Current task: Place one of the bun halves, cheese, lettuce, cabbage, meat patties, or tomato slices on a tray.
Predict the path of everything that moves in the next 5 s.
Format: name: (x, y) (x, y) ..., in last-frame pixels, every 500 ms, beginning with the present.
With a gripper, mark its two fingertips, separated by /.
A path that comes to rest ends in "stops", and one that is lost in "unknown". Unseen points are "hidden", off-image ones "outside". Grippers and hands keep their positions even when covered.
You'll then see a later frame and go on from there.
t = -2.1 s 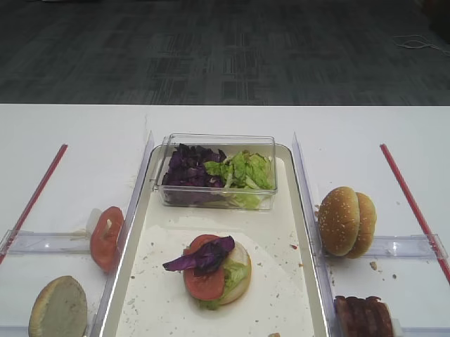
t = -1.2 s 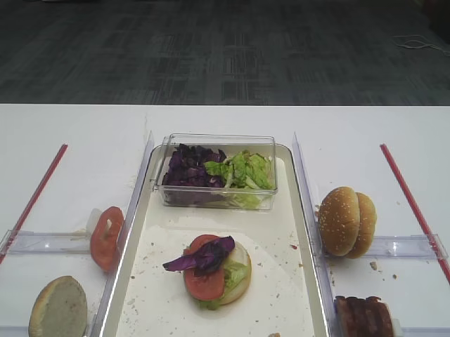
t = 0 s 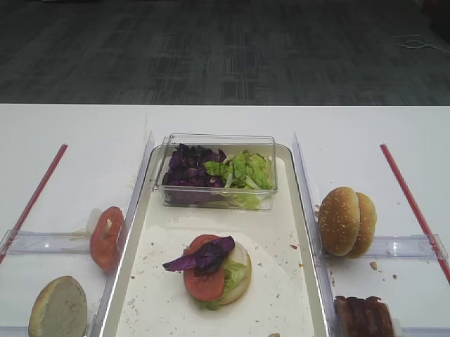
robot's right gripper: outside outside outside (445, 197)/outside (426, 176)/outside (374, 182)/(418, 182) (312, 192)/(355, 191) (315, 199)/(357, 197) (309, 209)/(350, 207) (313, 214)/(345, 212) (322, 213)/(339, 212)

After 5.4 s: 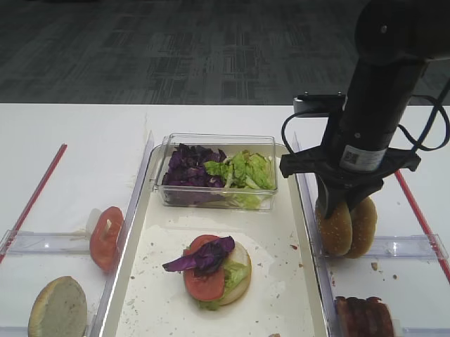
sesame top bun half: (334, 222) (336, 197) (305, 195) (208, 158) (192, 164) (201, 217) (205, 241) (209, 248) (211, 251) (214, 256) (221, 263)
robot's right gripper: (323, 213)/(339, 212) (324, 189)/(341, 188) (301, 184)/(317, 185) (201, 138)/(215, 147) (190, 142)/(203, 151) (199, 201)/(211, 209) (204, 228)/(216, 235) (207, 231)/(219, 237) (210, 240)/(221, 246) (213, 246)/(232, 254) (219, 251)/(249, 259)

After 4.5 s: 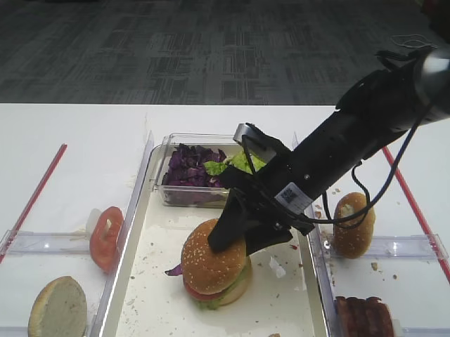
sesame top bun half: (214, 256) (221, 262) stops
robot's right gripper: (213, 246)/(232, 254) (219, 251)/(249, 259) (220, 249)/(254, 257) (221, 242)/(255, 248) (222, 217)/(258, 223) (226, 176)/(265, 182) (277, 182)/(318, 178) (342, 184)/(391, 174) (422, 176)/outside outside outside

